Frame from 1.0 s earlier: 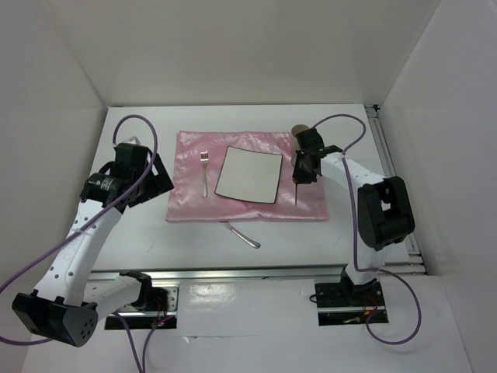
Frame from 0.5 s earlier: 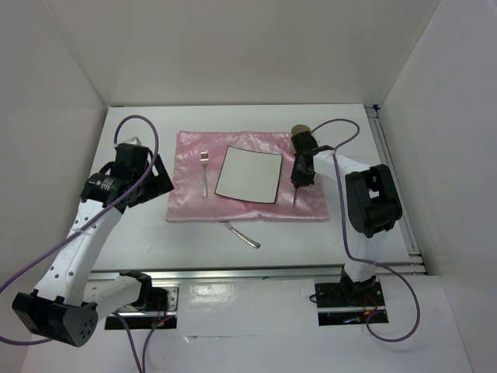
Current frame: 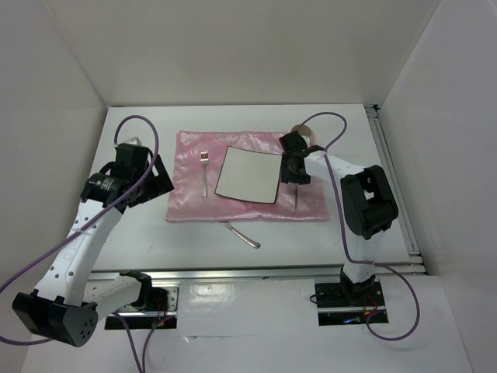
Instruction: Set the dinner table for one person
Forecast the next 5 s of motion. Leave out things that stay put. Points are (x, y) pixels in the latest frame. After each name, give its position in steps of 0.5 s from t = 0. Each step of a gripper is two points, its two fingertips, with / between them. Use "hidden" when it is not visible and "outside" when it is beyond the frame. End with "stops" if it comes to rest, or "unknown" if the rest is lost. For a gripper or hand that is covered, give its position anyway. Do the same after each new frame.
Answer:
metal table knife: (241, 235) (241, 235) (241, 235) (241, 235) (244, 240) (249, 243) (251, 234) (281, 196) (301, 188) (304, 193) (304, 193)
robot's right gripper: (287, 182)/(300, 183) (243, 210)/(253, 203) (235, 238)/(243, 229) (238, 235)/(239, 234) (242, 242)/(243, 239) (247, 245)/(249, 243) (249, 236)/(250, 233) (279, 196)/(282, 195) (300, 192)/(303, 191) (297, 192)/(315, 191) (324, 162)/(348, 171)

